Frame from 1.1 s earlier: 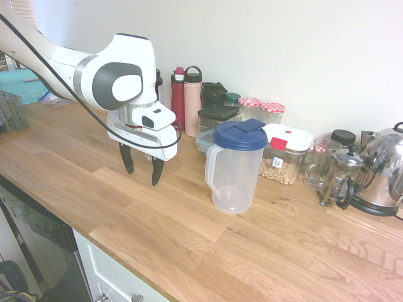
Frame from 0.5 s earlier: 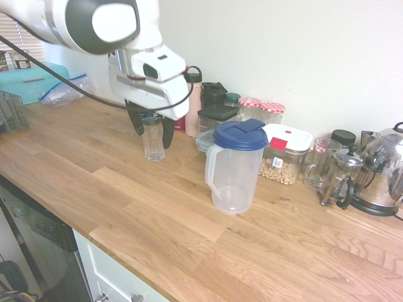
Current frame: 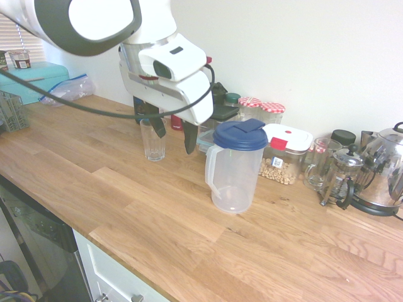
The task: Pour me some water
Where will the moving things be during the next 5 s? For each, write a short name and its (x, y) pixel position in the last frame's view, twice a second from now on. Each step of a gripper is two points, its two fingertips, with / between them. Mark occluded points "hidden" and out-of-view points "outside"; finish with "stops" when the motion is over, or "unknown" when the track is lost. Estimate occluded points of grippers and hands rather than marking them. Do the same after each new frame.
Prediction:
clear plastic pitcher with blue lid: (236, 166) (236, 166) (238, 165) (234, 159) (227, 152) (220, 145) (187, 123) (164, 122) (162, 126) (172, 124) (179, 121)
gripper: (191, 149)/(165, 135) (218, 173)/(193, 159) (235, 167)/(211, 156) (228, 162)/(215, 156) (222, 160)/(220, 159) (214, 148)/(212, 147) (175, 112)/(172, 112) (160, 109)/(158, 109) (162, 102)/(160, 102) (178, 101)/(176, 102) (175, 95)/(173, 96)

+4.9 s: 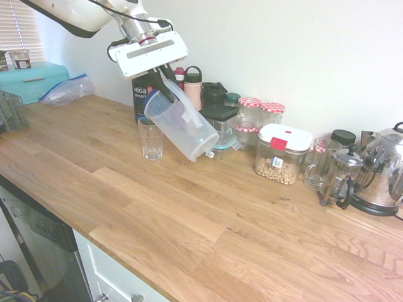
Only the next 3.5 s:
clear plastic pitcher with blue lid: (179, 122) (172, 113) (184, 104) (212, 131) (237, 146) (235, 162) (232, 168) (233, 171)
gripper: (175, 95)/(173, 96) (170, 85)/(168, 86) (186, 83)/(183, 84) (212, 118)/(209, 118) (228, 135)/(225, 135) (222, 155)/(219, 154) (219, 166)/(216, 165) (221, 168)/(217, 166)

